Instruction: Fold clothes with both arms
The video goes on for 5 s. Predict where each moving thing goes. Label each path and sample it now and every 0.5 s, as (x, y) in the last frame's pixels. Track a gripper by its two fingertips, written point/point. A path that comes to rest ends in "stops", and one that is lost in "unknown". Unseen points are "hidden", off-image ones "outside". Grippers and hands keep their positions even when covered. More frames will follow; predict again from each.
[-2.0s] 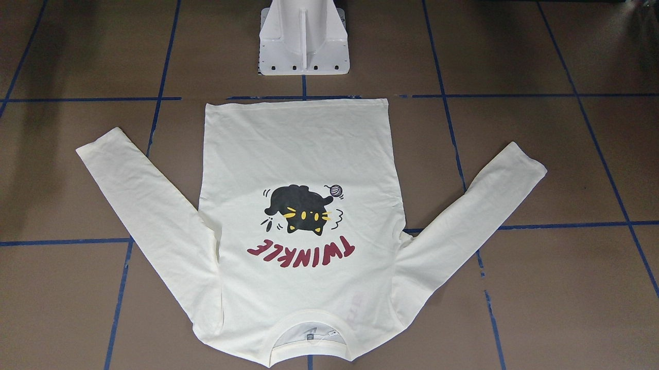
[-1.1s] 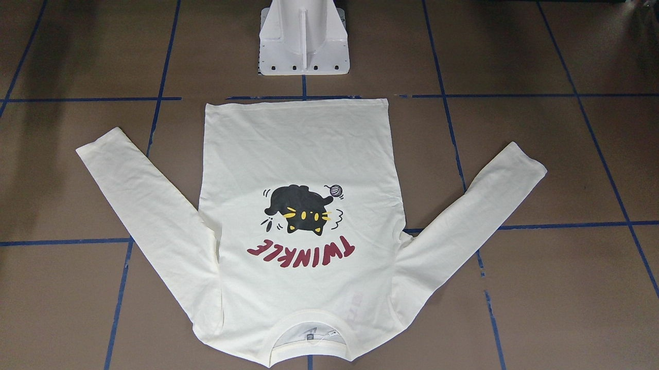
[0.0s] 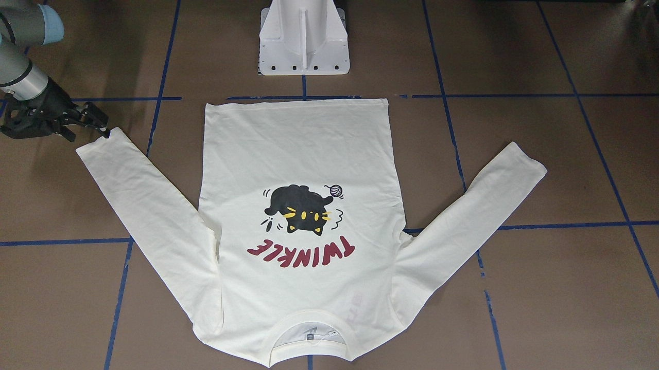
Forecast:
cream long-sleeve shirt with cat print: (305, 229) (305, 229) (305, 229) (305, 229) (305, 229) (306, 229) (313, 231) (319, 233) stops
robot's left gripper: outside outside outside outside outside outside outside outside outside outside outside/(631, 122)
robot's right gripper: (107, 137)/(75, 141) (100, 143)/(72, 140) (95, 152)/(74, 147) (90, 154)/(71, 149) (84, 153)/(78, 151) (87, 149)/(87, 149) (148, 160)/(147, 160) (315, 188)/(315, 188) (402, 198)/(401, 198) (421, 201)/(406, 201) (408, 206)/(374, 203)

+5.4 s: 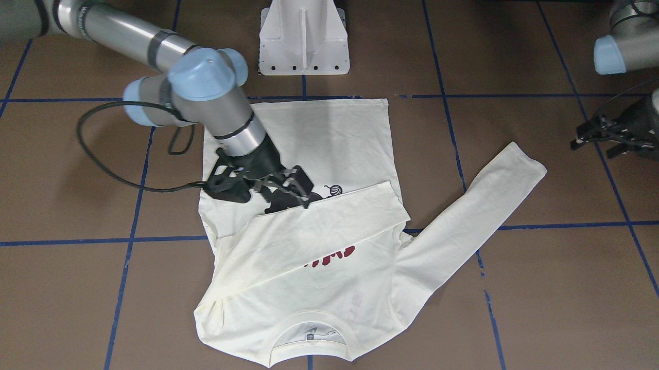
cream long-sleeve shirt with cat print: (323, 232) (323, 232) (323, 232) (323, 232) (322, 233) (320, 233) (314, 233) (308, 232) stops
robot's left gripper: (608, 155)/(574, 147) (571, 168)/(543, 164) (554, 171)/(530, 169) (545, 172)/(536, 172) (537, 172)/(536, 172) (483, 180)/(483, 180) (303, 192)/(302, 192) (217, 207)/(216, 207) (205, 215)/(203, 215) (215, 206)/(193, 207) (288, 187)/(269, 187)
robot's right gripper: (310, 207)/(275, 202) (225, 205)/(194, 197) (221, 202)/(191, 195) (228, 199)/(197, 192) (231, 197)/(200, 190) (204, 191)/(174, 184) (159, 179)/(131, 173) (143, 176)/(116, 169) (136, 173)/(109, 165) (138, 168)/(112, 161) (195, 150)/(166, 146)

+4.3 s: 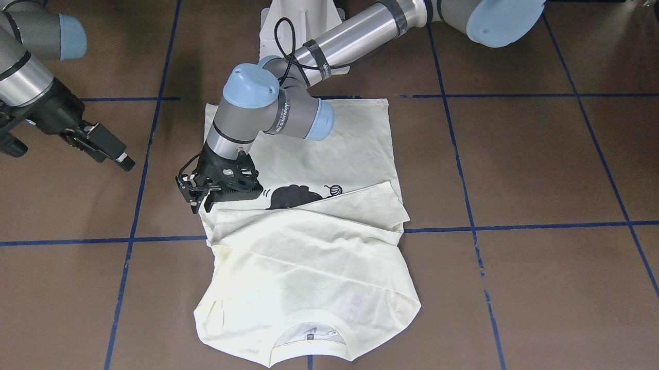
robot's left gripper: (203, 210)/(195, 211) (251, 199)/(229, 200) (326, 172)/(311, 171) (353, 172)/(335, 172) (356, 173)/(337, 173) (357, 172)/(339, 173) (362, 163)/(345, 164) (381, 104)/(357, 108) (384, 88)/(362, 95) (386, 93)/(368, 99) (385, 96)/(372, 102)
robot's right gripper: (132, 169)/(106, 162) (168, 163)/(140, 157) (218, 128)/(190, 125) (231, 105)/(205, 100) (224, 108)/(202, 103) (215, 111)/(209, 110) (214, 110)/(213, 110) (216, 109)/(215, 109) stops

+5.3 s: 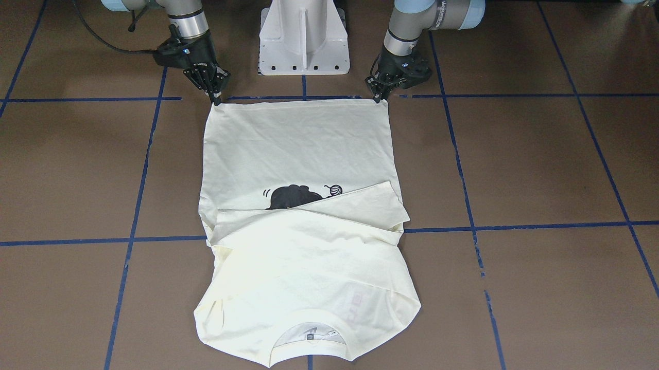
cream long-sleeve shirt with cat print: (305, 232) (304, 229) (304, 220) (303, 212) (304, 219) (306, 229) (307, 237) (308, 241) stops
robot's left gripper: (383, 99)/(376, 102) (388, 101)/(381, 104) (383, 100)/(383, 100) (379, 69)/(379, 69) (378, 55)/(378, 55) (394, 119)/(394, 119) (418, 202)/(418, 202) (428, 242)/(428, 242) (427, 249)/(426, 249) (431, 248)/(419, 252) (429, 246)/(415, 250)
robot's right gripper: (218, 107)/(218, 107) (218, 107)/(217, 107) (217, 106)/(217, 106) (211, 81)/(210, 81) (205, 73)/(204, 73) (198, 138)/(197, 138) (192, 232)/(191, 232) (193, 285)/(192, 284) (204, 290)/(204, 290) (208, 288)/(207, 288) (216, 255)/(192, 245)

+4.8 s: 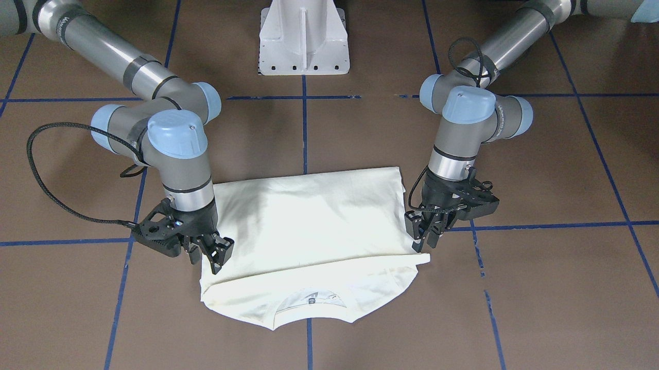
cream long-sleeve shirt with cat print: (309, 245) (309, 245) (309, 245) (307, 241) (306, 237) (290, 203) (274, 170) (258, 136) stops
robot's left gripper: (430, 247)/(416, 251) (431, 240)/(417, 244) (431, 237)/(417, 241) (430, 237)/(417, 240) (432, 238)/(418, 241) (424, 234)/(411, 236) (401, 208)/(387, 209) (368, 140)/(356, 141) (350, 114)/(337, 119) (345, 113)/(330, 119) (345, 121)/(332, 126)
robot's right gripper: (216, 274)/(200, 266) (214, 217)/(185, 203) (217, 204)/(194, 188) (218, 194)/(208, 186) (217, 165)/(216, 165) (225, 82)/(225, 82) (231, 44)/(227, 43) (225, 82)/(201, 74) (195, 127)/(170, 116) (188, 136)/(162, 125) (188, 138)/(162, 127)

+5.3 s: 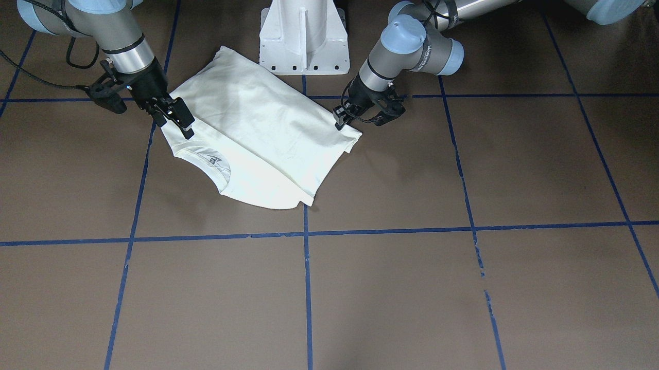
cream long-sleeve shirt with cat print: (256, 132) (277, 155) (290, 175) (296, 192) (303, 210) stops
robot's left gripper: (344, 125)/(335, 129) (358, 156)/(357, 157) (363, 238)/(362, 239) (361, 260)/(353, 262) (394, 211)/(364, 214) (406, 194)/(377, 196) (402, 185)/(372, 186) (402, 183)/(371, 184) (403, 176)/(372, 176) (409, 165)/(378, 163) (409, 164)/(379, 162)
robot's right gripper: (190, 138)/(165, 127) (201, 139)/(175, 130) (221, 133)/(195, 127) (252, 144)/(225, 137) (279, 152)/(248, 145) (287, 140)/(252, 139) (287, 138)/(253, 139) (272, 137)/(239, 137) (239, 127)/(204, 129) (269, 127)/(235, 123) (288, 133)/(264, 125)

